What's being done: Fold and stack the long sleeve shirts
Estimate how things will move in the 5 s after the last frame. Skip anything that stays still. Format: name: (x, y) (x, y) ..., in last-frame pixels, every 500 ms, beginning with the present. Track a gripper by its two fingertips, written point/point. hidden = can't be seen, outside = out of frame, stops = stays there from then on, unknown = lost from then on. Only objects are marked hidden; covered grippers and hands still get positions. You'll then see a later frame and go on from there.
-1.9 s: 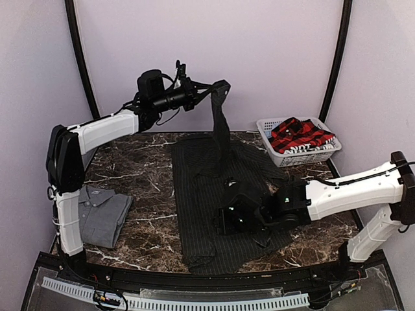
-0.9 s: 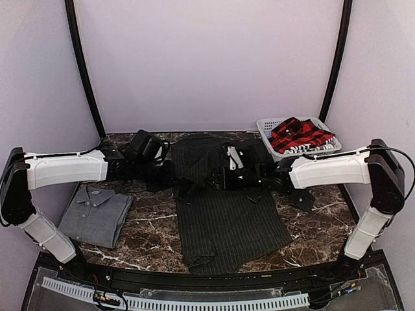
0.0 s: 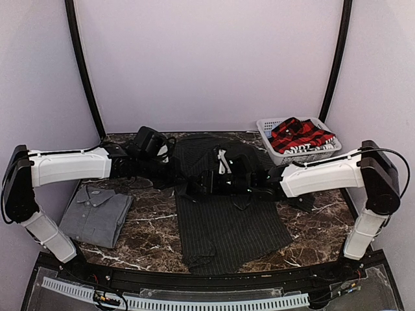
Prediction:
robot's left gripper: (188, 180)/(188, 180) (189, 182)/(190, 181) (173, 156)/(179, 152) (184, 169)/(188, 166) (195, 169)/(199, 166) (206, 169)/(209, 166) (213, 185)/(216, 183) (190, 192)/(194, 189) (166, 193)/(174, 189) (159, 197)/(171, 192) (160, 203)/(172, 201)
robot's right gripper: (192, 183)/(205, 185) (200, 185)/(200, 185) (237, 123)/(237, 123) (230, 91)/(230, 91) (224, 127)/(224, 127) (205, 151)/(205, 151) (194, 161)/(194, 161) (192, 203)/(192, 203) (179, 214)/(182, 210) (188, 203)/(197, 199) (202, 205)/(212, 204)

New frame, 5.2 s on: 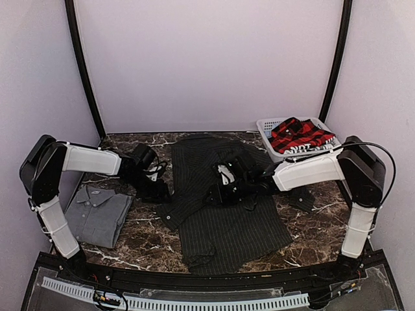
robot's left gripper: (160, 203)/(171, 202) (166, 212)/(170, 212) (174, 215)/(175, 215) (190, 198)/(191, 197) (190, 194)/(190, 193) (190, 192)/(191, 191) (190, 191)/(190, 191) (188, 195)/(189, 195) (183, 215)/(184, 215) (184, 218)/(184, 218) (179, 214)/(179, 214)
robot's right gripper: (203, 202)/(213, 201) (209, 186)/(219, 186) (209, 195)/(219, 194) (214, 208)/(224, 206) (220, 187)/(229, 191) (219, 182)/(226, 186) (220, 183)/(226, 188) (223, 185)/(223, 185) (226, 173)/(226, 173) (225, 174)/(230, 176) (213, 190)/(224, 190)

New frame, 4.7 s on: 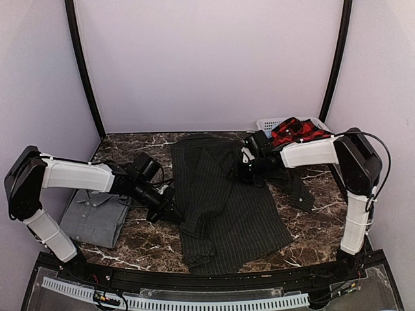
robot's left gripper: (184, 221)/(184, 221) (179, 213)/(179, 213) (179, 212)/(180, 212) (180, 212)/(180, 212) (180, 212)/(180, 212) (183, 226)/(183, 226) (184, 233)/(185, 232) (185, 237)/(185, 237) (184, 237)/(185, 237) (176, 238)/(183, 233) (174, 205)/(181, 201)
robot's right gripper: (226, 179)/(234, 181) (203, 205)/(215, 202) (186, 230)/(201, 219) (190, 234)/(202, 224) (198, 227)/(198, 227) (201, 233)/(201, 233) (205, 243)/(205, 243) (207, 248)/(207, 248) (208, 248)/(208, 248) (206, 255)/(213, 244) (217, 195)/(230, 189)

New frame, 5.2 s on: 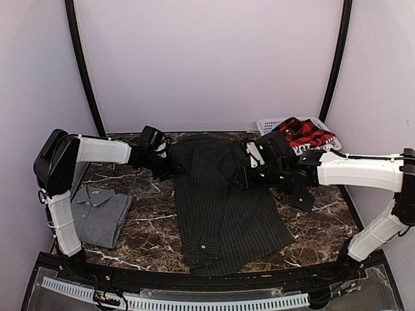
black pinstriped long sleeve shirt: (230, 204) (229, 203) (227, 197) (219, 195) (213, 193) (212, 195) stops
robot's left gripper: (177, 177)/(185, 172) (175, 174)/(182, 171) (174, 162)/(176, 161) (166, 154)/(172, 152) (177, 197)/(182, 194) (164, 223)/(169, 221) (167, 206)/(173, 204) (175, 179)/(182, 176) (178, 177)/(185, 174) stops
robot's right gripper: (229, 181)/(243, 179) (239, 179)/(252, 178) (240, 180)/(253, 179) (236, 196)/(248, 194) (227, 221)/(238, 218) (225, 240)/(236, 236) (243, 207)/(262, 205) (296, 195)/(311, 201) (303, 203)/(317, 211) (305, 202)/(305, 202) (301, 161)/(301, 161)

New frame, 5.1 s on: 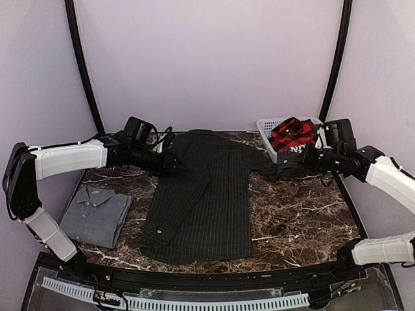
black pinstriped long sleeve shirt: (209, 195) (204, 197) stops
robot's left gripper: (182, 173)/(188, 170) (190, 163)/(195, 160) (183, 168)/(190, 166) (184, 184)/(191, 183) (192, 180)/(205, 185) (194, 184)/(208, 190) (202, 181)/(203, 181) (211, 149)/(212, 149) (164, 159)/(165, 158) (172, 140)/(173, 139) (179, 138)/(179, 138)
robot's right gripper: (296, 158)/(296, 158) (246, 143)/(246, 143) (224, 171)/(224, 171) (230, 201)/(230, 201) (207, 186)/(207, 186) (204, 181)/(204, 181) (206, 175)/(210, 178) (243, 147)/(254, 153) (250, 165)/(262, 169) (245, 203)/(255, 204) (244, 210)/(245, 210)

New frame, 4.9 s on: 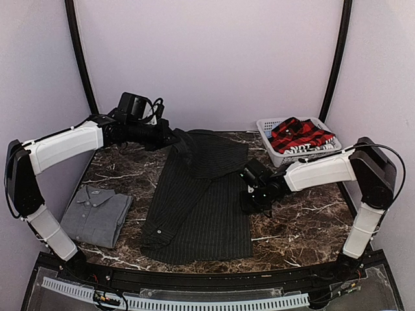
black pinstriped long sleeve shirt: (200, 197) (205, 196) (212, 198) (212, 197) (212, 196) (213, 191) (209, 189) (201, 190) (201, 189) (199, 186) (198, 187)
robot's left gripper: (178, 140)/(179, 139) (186, 134)/(186, 133) (191, 129)/(191, 129) (192, 125)/(193, 125) (193, 122)/(194, 121) (193, 101)/(194, 100) (159, 97)/(160, 96) (141, 104)/(141, 104) (141, 100)/(142, 100) (140, 88)/(140, 87) (136, 90)/(137, 89)
robot's right gripper: (243, 210)/(246, 210) (254, 206)/(254, 206) (261, 212)/(268, 211) (266, 244)/(274, 244) (268, 247)/(269, 247) (278, 238)/(278, 238) (246, 237)/(246, 237) (235, 245)/(235, 245) (232, 245)/(232, 245) (228, 243)/(228, 243) (219, 244)/(219, 244)

